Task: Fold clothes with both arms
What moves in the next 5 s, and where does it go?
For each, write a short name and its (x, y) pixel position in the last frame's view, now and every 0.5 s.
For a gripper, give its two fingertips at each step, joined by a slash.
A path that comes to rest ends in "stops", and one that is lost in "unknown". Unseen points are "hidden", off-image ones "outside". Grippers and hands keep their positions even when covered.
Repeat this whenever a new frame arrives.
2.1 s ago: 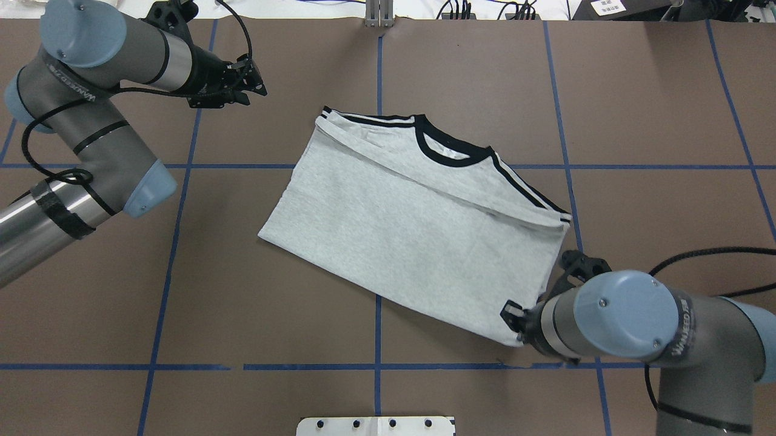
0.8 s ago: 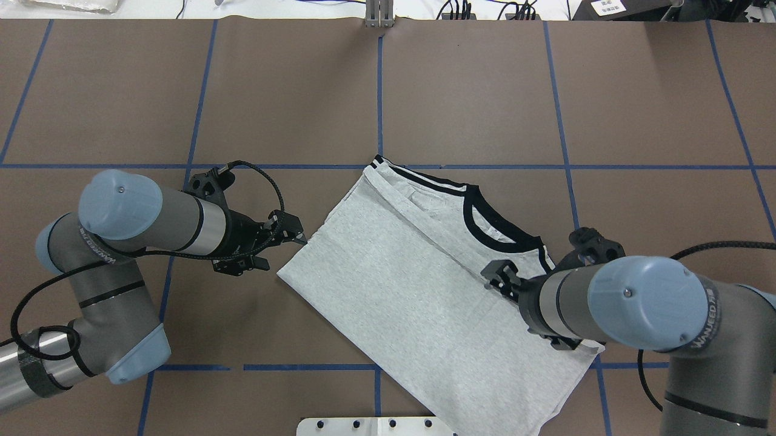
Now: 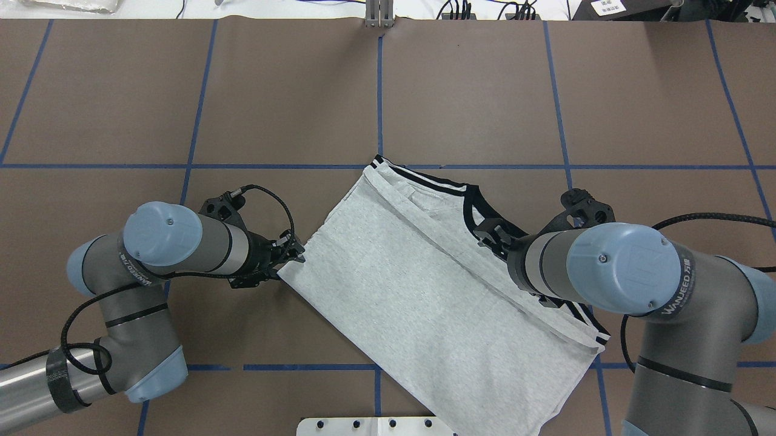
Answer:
grey T-shirt with black trim: (441, 298) (441, 298) (427, 285) (406, 257) (388, 220) (385, 214) stops
robot's left gripper: (279, 275)/(304, 258) (294, 264)/(295, 263) (285, 241)/(286, 240) (287, 154)/(288, 154) (317, 88)/(318, 87) (323, 77)/(337, 68) (294, 99)/(316, 85) (286, 104)/(308, 91) stops
robot's right gripper: (484, 243)/(521, 282) (481, 243)/(518, 281) (482, 242)/(518, 280) (482, 242)/(518, 280) (476, 241)/(512, 279) (459, 246)/(497, 280) (433, 289)/(481, 302) (421, 315)/(469, 311) (427, 326)/(473, 315) (452, 308)/(495, 293) (487, 290)/(531, 272)

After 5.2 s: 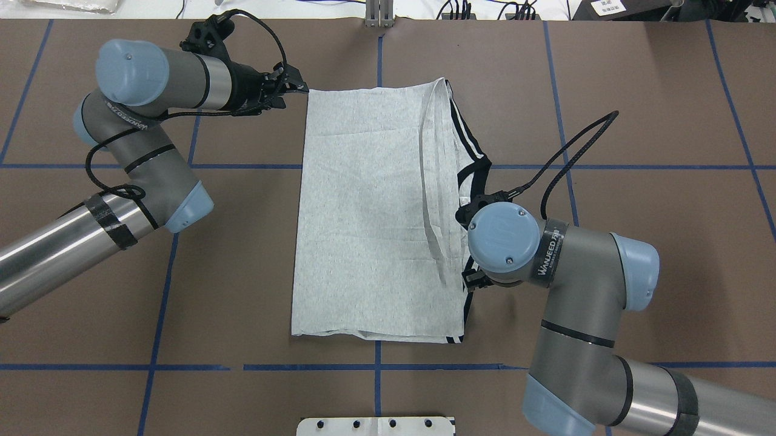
robot's right gripper: (485, 281)/(530, 264) (448, 244)/(492, 229) (427, 217)/(469, 204) (439, 203)/(480, 190) (470, 201)/(512, 186) (451, 211)/(498, 210) (417, 248)/(458, 276) (419, 275)/(449, 313) (427, 293)/(456, 332) (432, 302)/(459, 338) (435, 310)/(460, 342)

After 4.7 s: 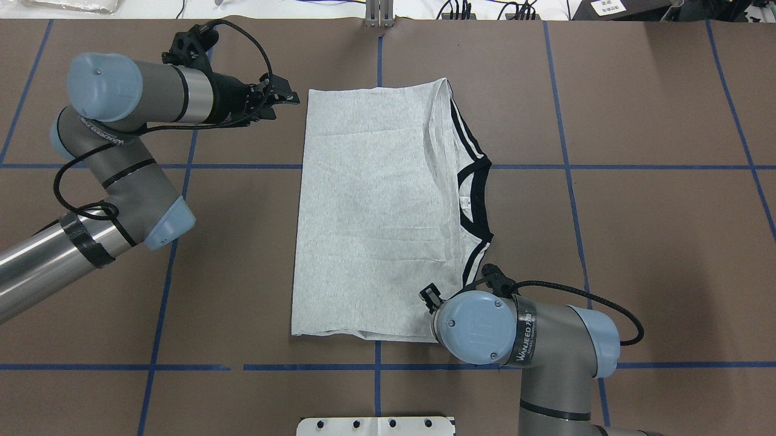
grey T-shirt with black trim: (384, 214) (384, 214) (385, 216) (386, 217) (388, 220) (390, 221) (390, 222) (390, 222) (390, 222) (391, 223) (395, 242)
robot's left gripper: (276, 114)/(298, 100) (277, 114)/(299, 100) (277, 113)/(299, 99) (280, 123)/(301, 106) (283, 216)/(303, 194) (295, 323)/(318, 300) (289, 350)/(312, 328) (292, 356)/(313, 336) (294, 357)/(314, 339) (303, 346)/(307, 342) (307, 337)/(308, 336)
robot's right gripper: (433, 306)/(459, 340) (436, 312)/(459, 342) (443, 325)/(446, 329) (442, 324)/(445, 328) (449, 326)/(451, 330) stops

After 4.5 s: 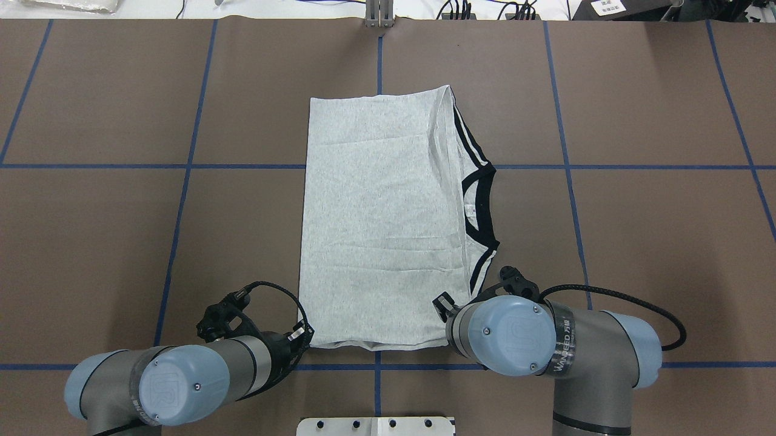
grey T-shirt with black trim: (390, 222) (395, 240) (399, 258) (402, 259) (405, 243) (405, 227) (405, 217) (405, 213) stops
robot's left gripper: (302, 348)/(308, 341) (307, 336)/(307, 336) (312, 358)/(313, 357) (321, 390)/(321, 389) (314, 331)/(315, 331) (314, 267)/(315, 267) (318, 220)/(318, 219) (315, 192)/(315, 191) (301, 139)/(311, 132) (283, 114)/(306, 98) (282, 122)/(307, 110)
robot's right gripper: (452, 327)/(455, 331) (451, 327)/(454, 331) (456, 357)/(459, 361) (476, 380)/(480, 384) (481, 311)/(484, 315) (472, 239)/(475, 243) (470, 201)/(473, 205) (461, 182)/(465, 186) (442, 131)/(459, 146) (454, 88)/(489, 114) (496, 91)/(535, 113)

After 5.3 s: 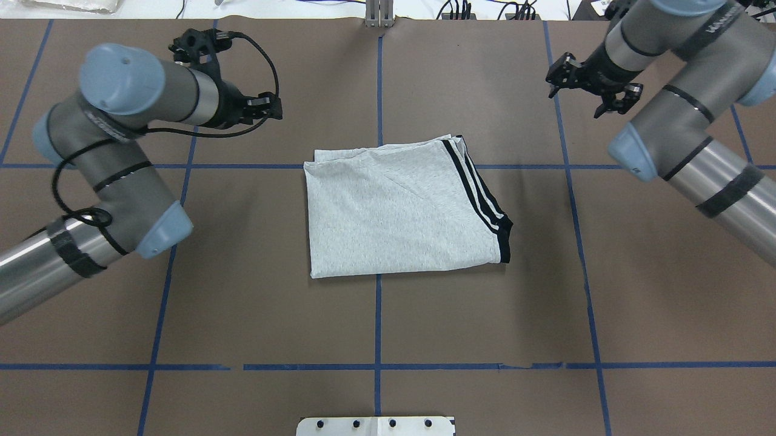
robot's left gripper: (251, 120)/(278, 116) (142, 119)/(174, 124) outside/(33, 124) outside outside outside outside outside outside stops
robot's right gripper: (554, 96)/(595, 114) (691, 106)/(737, 113) outside outside outside outside outside outside outside outside outside

